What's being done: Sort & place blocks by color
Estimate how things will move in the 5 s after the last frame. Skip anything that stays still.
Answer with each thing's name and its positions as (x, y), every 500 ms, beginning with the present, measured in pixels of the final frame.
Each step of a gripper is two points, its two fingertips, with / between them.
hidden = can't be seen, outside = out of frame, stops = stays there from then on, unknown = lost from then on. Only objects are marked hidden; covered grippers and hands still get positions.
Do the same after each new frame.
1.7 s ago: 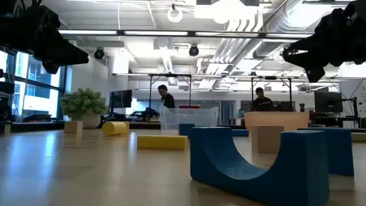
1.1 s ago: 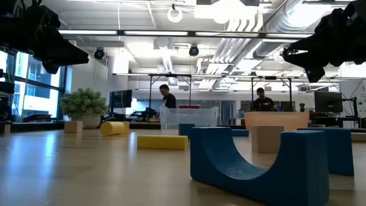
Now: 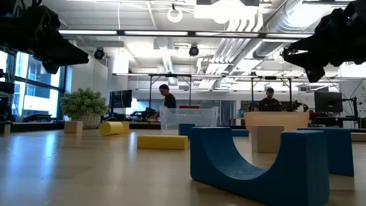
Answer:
robot's right gripper: (290, 49)/(284, 60) (290, 49)/(284, 60) (290, 49)/(284, 60) (290, 49)/(284, 60) (288, 50)/(283, 61) (284, 31)/(283, 44) outside/(285, 10) (268, 26)/(272, 32) (253, 61)/(255, 65) (239, 92)/(239, 93) (235, 112)/(233, 112)

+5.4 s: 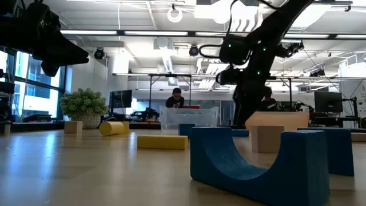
flat blue block: (234, 133) (234, 133) (233, 132) (230, 117) (237, 89) (252, 81) (265, 94) (269, 108) hidden hidden hidden
robot's right gripper: (237, 127)/(235, 126) (239, 136)/(237, 135) (240, 136)/(240, 136) (236, 118)/(238, 119) (240, 90)/(242, 90) (254, 83)/(257, 82) (266, 97)/(270, 96) (275, 117)/(278, 116) (281, 124)/(284, 123) (279, 124)/(285, 123) (274, 117)/(283, 116)

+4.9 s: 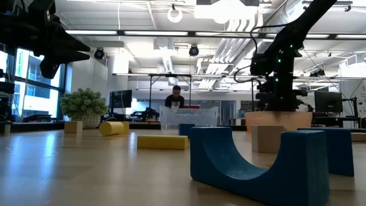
robot's left gripper: (91, 58)/(92, 53) (90, 49)/(91, 40) (93, 33)/(94, 29) (95, 54)/(96, 54) (95, 85)/(101, 82) (85, 92)/(95, 89) (72, 100)/(84, 98) (69, 112)/(82, 111) (70, 119)/(83, 119) (67, 126)/(79, 127) (72, 125)/(79, 125)
robot's right gripper: (276, 121)/(284, 120) (264, 95)/(272, 97) (247, 65)/(254, 70) (243, 62)/(249, 67) (242, 61)/(248, 66) (242, 61)/(248, 66) (243, 62)/(249, 67) (241, 60)/(247, 65) stops

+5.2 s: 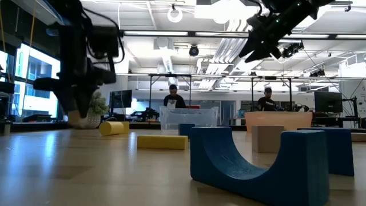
plain wooden cube: (78, 118) (55, 72) (33, 26) hidden hidden hidden hidden hidden hidden hidden hidden
robot's left gripper: (76, 117)/(84, 117) (104, 72)/(109, 67) (43, 47)/(43, 35) outside outside outside outside outside outside outside (102, 32)/outside
robot's right gripper: (239, 57)/(244, 62) (234, 48)/(239, 57) (230, 39)/(234, 50) (229, 31)/(234, 43) (236, 23)/(241, 38) (270, 21)/(276, 40) outside/(333, 18) outside outside outside outside

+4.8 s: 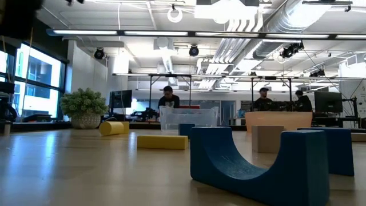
flat yellow block: hidden hidden hidden hidden hidden (255, 72) (198, 67) (198, 74) (198, 84) (197, 96) (197, 105)
robot's left gripper: (70, 28)/outside (139, 48)/(150, 22) (155, 68)/(165, 51) (152, 83)/(159, 74) (149, 91)/(154, 86) (150, 94)/(155, 90) (145, 97)/(150, 95) stops
robot's right gripper: outside outside outside outside outside (249, 74)/(247, 78) (202, 72)/(203, 74) (200, 79)/(202, 79) (197, 75)/(200, 75) (197, 96)/(200, 96) (198, 108)/(200, 108)

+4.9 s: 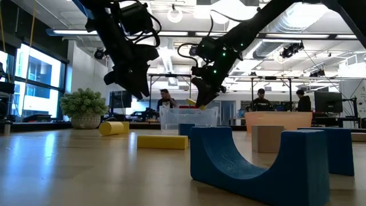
robot's left gripper: (142, 98)/(148, 96) (142, 98)/(148, 96) (142, 98)/(148, 96) (143, 97)/(148, 96) (145, 97)/(150, 95) (153, 93)/(158, 90) (165, 84)/(169, 81) (167, 83)/(169, 79) (164, 85)/(166, 80) (162, 81)/(161, 75) (157, 82)/(156, 74)
robot's right gripper: (197, 107)/(199, 107) (200, 110)/(202, 111) (201, 113)/(204, 113) (201, 112)/(205, 113) (194, 88)/(199, 89) (188, 59)/(193, 60) (197, 36)/(202, 37) (209, 27)/(215, 26) (210, 30)/(217, 29) (213, 29)/(221, 29) (214, 28)/(222, 27)

